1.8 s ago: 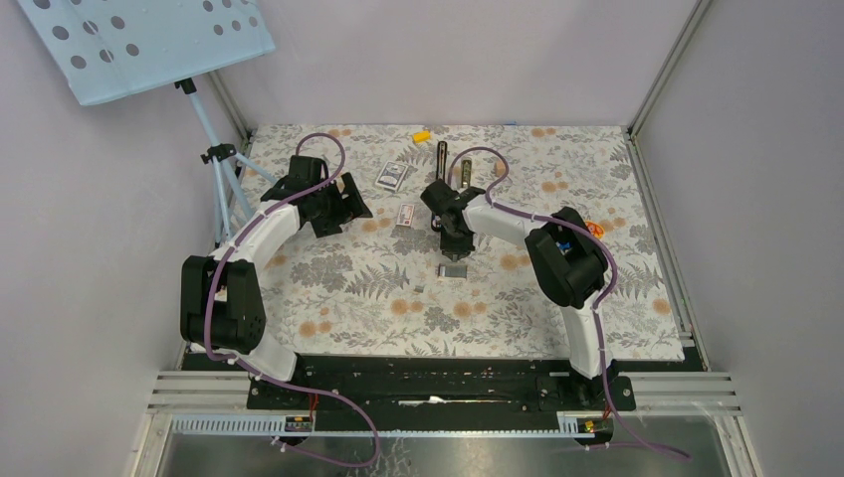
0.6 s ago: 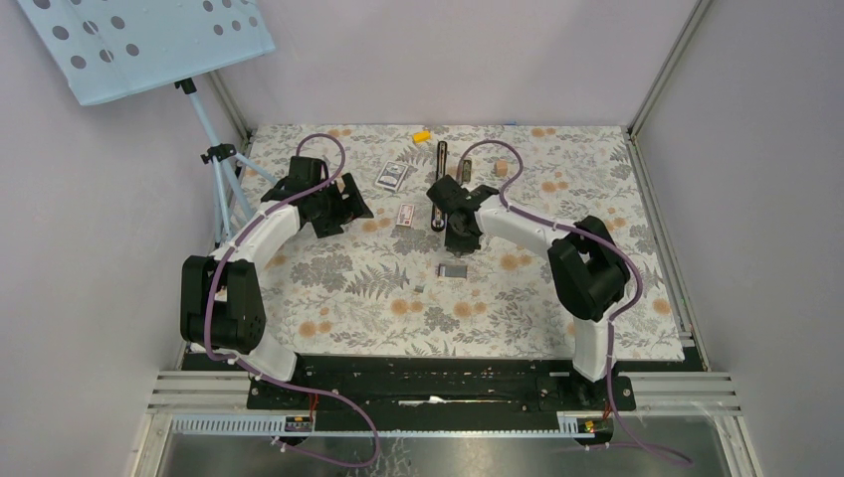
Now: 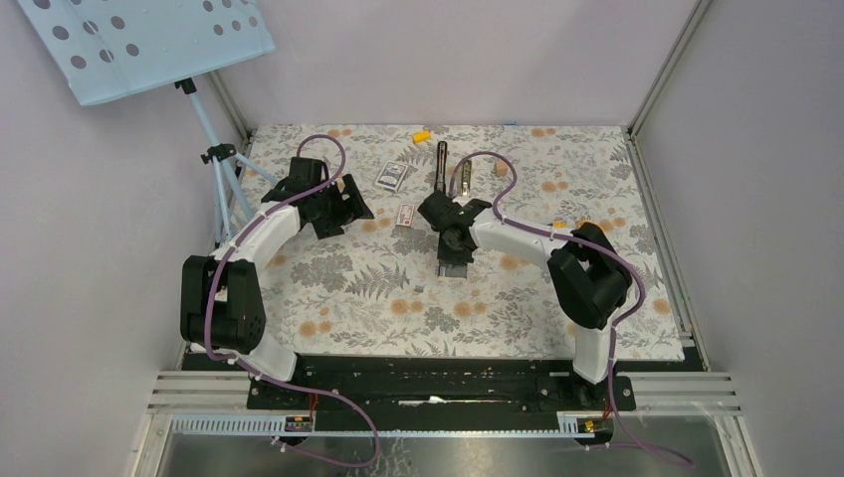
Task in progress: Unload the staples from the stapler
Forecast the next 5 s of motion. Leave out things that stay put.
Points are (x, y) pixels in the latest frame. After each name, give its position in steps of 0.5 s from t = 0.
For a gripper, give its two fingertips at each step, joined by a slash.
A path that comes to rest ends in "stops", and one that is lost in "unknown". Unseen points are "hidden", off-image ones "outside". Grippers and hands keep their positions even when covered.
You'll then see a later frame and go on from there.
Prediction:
left gripper: (372, 217)/(344, 233) (372, 217)/(344, 233) (373, 217)/(345, 233) (373, 217)/(345, 233) (366, 213)/(340, 229) (343, 210)/(317, 228) (323, 211)/(294, 231) (318, 211)/(289, 233) stops
right gripper: (450, 268)/(456, 268) (448, 269)/(455, 269) (447, 270)/(455, 270) (446, 268)/(454, 268) (429, 275)/(442, 271) (416, 292)/(430, 283) (413, 299)/(425, 291) stops

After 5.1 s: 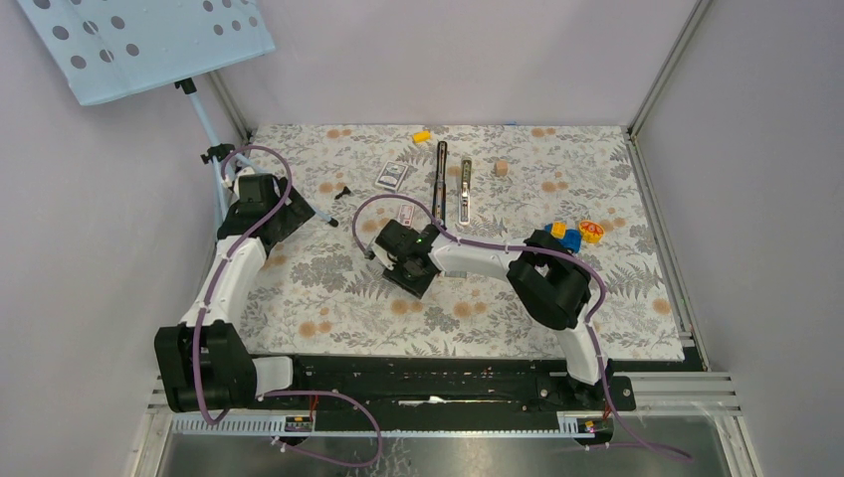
left gripper: (314, 213)/(286, 236) (315, 212)/(286, 236) (315, 212)/(286, 236) (317, 212)/(288, 236) (318, 213)/(289, 236) (318, 213)/(289, 236) (318, 213)/(289, 236) (318, 213)/(289, 236) (318, 213)/(289, 236) (319, 213)/(290, 236) (331, 213)/(302, 233)
right gripper: (417, 296)/(425, 293) (413, 298)/(421, 294) (411, 299)/(419, 295) (411, 298)/(419, 294) (413, 297)/(420, 293) (415, 293)/(422, 291) (425, 287)/(431, 285) (437, 279)/(444, 278) (450, 272)/(458, 271) (458, 262)/(470, 262) (466, 241)/(490, 243)

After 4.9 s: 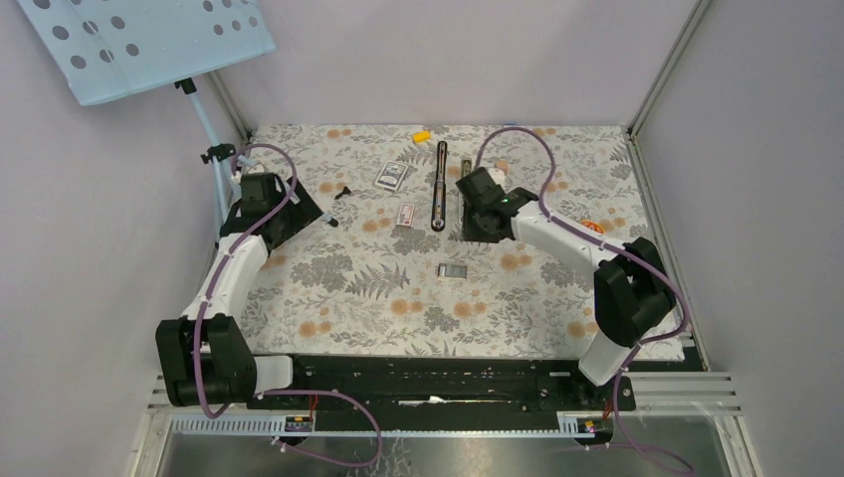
red and white staple box sleeve: (406, 215) (406, 215) (406, 215) (406, 215) (406, 215) (402, 231) (400, 251) (406, 268) (404, 274) stops
left gripper: (322, 213)/(293, 236) (399, 207)/(372, 215) (419, 193)/(389, 197) (422, 196)/(392, 198) (422, 201)/(393, 203) (419, 222)/(390, 221) (418, 245)/(388, 243) (427, 268)/(396, 257) (435, 269)/(402, 257) (397, 216)/(367, 226) (375, 237)/(347, 251)
right gripper: (464, 240)/(488, 242) (479, 247)/(501, 251) (479, 252)/(502, 255) (477, 254)/(501, 256) (475, 254)/(500, 256) (475, 256)/(500, 258) (476, 260)/(501, 260) (480, 258)/(506, 260) (485, 256)/(513, 260) (471, 248)/(488, 260) (463, 262)/(487, 276)

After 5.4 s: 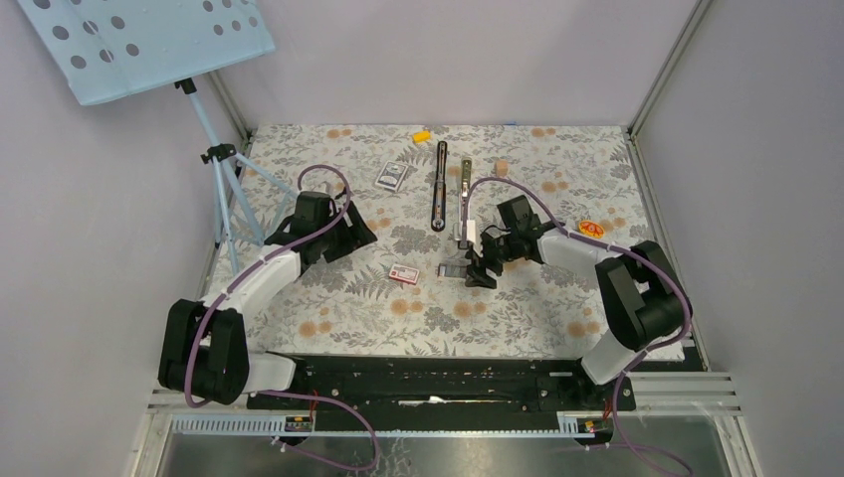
small tray of staples: (452, 271) (452, 271) (452, 271) (452, 271) (451, 271) (441, 282) (439, 283) (436, 282) (433, 279) stops
left gripper: (377, 238)/(350, 253) (378, 237)/(351, 252) (378, 237)/(351, 252) (378, 237)/(351, 252) (378, 238)/(351, 253) (380, 241)/(353, 256) (392, 255)/(370, 266) (401, 262)/(382, 271) (404, 262)/(387, 270) stops
right gripper: (467, 271)/(483, 287) (458, 269)/(472, 285) (449, 268)/(462, 283) (446, 270)/(460, 287) (446, 268)/(456, 281) (438, 276)/(447, 289) (435, 278)/(445, 292) (432, 277)/(442, 291) (429, 274)/(439, 288) stops

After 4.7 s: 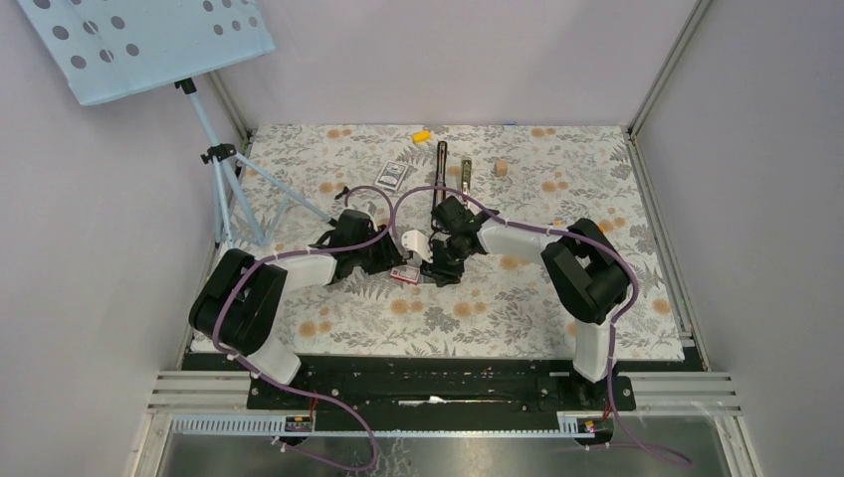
left gripper: (404, 262)/(389, 269) (405, 261)/(389, 269) (405, 260)/(389, 268) (405, 260)/(389, 268) (405, 260)/(389, 268) (405, 260)/(389, 268) (402, 258)/(384, 267) (398, 257)/(378, 266) (388, 244)/(364, 257) (386, 232)/(361, 246) (391, 243)/(367, 255)
right gripper: (426, 271)/(437, 286) (424, 270)/(437, 285) (422, 267)/(436, 284) (421, 265)/(435, 282) (418, 265)/(434, 282) (414, 266)/(430, 283) (416, 261)/(434, 277) (421, 254)/(442, 269) (449, 242)/(470, 237) (475, 237)/(498, 235) (477, 254)/(497, 257)

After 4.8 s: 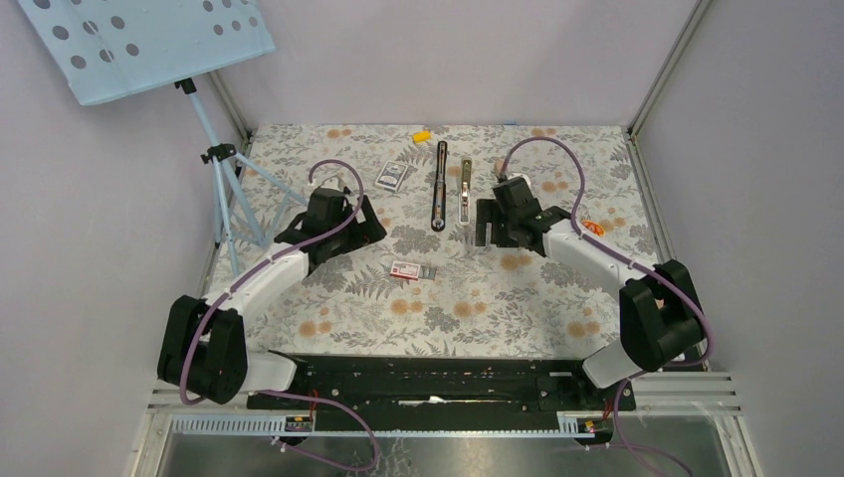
left gripper: (386, 235)/(361, 248) (397, 254)/(376, 264) (401, 261)/(386, 269) (404, 264)/(391, 271) (407, 267)/(394, 272) (408, 268)/(395, 274) (410, 269)/(396, 274) (414, 271)/(398, 276) (415, 268)/(398, 273) (397, 241)/(374, 252) (376, 223)/(351, 236)
right gripper: (477, 245)/(501, 246) (474, 266)/(489, 271) (458, 274)/(469, 277) (449, 275)/(457, 277) (441, 275)/(449, 277) (433, 275)/(441, 277) (427, 277)/(435, 277) (428, 277)/(436, 277) (439, 272)/(448, 273) (455, 260)/(471, 260) (454, 249)/(481, 244)

